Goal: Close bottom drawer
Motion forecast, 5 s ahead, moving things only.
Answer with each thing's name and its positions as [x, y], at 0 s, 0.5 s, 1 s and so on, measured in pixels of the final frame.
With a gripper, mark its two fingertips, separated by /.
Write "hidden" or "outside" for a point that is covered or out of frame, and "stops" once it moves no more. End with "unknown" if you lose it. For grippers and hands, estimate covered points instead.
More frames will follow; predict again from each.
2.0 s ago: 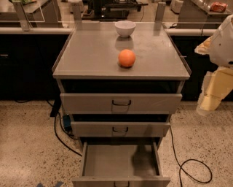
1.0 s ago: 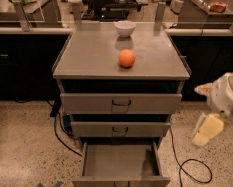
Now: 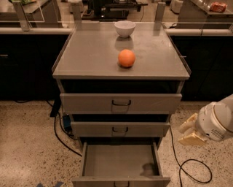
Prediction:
robot gripper with yellow fingers: [179, 130]/[179, 141] [180, 132]/[179, 138] [179, 137]/[178, 143] [159, 165]/[159, 169] [147, 181]/[147, 183] [141, 186]/[142, 186] [140, 186]/[141, 186] [137, 177]/[138, 180] [135, 175]/[136, 178] [133, 177]/[134, 180] [129, 182]/[130, 185]

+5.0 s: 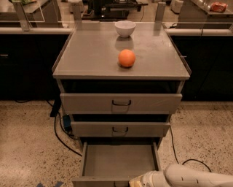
grey drawer with black handle: [121, 165] [121, 165] [121, 165] [121, 165] [121, 165] [121, 165] [121, 165] [121, 163] [121, 161] [120, 159] [120, 155]
robot gripper with yellow fingers: [129, 182]/[130, 185] [129, 183]/[130, 185] [129, 186]/[130, 186] [129, 186]/[130, 186] [128, 186]/[129, 186] [126, 186]/[127, 186] [125, 186]/[126, 186] [127, 183]/[128, 186] [127, 181]/[128, 183] [127, 178]/[127, 180] [126, 172]/[127, 175]

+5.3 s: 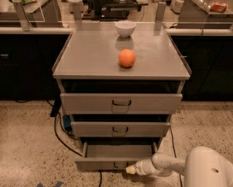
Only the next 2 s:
grey drawer with black handle: [120, 152] [120, 150] [120, 147] [120, 144] [120, 142]
robot gripper with yellow fingers: [126, 168]/[127, 171] [127, 163]/[127, 166] [127, 157]/[128, 160] [129, 152]/[130, 155] [132, 147]/[133, 150]

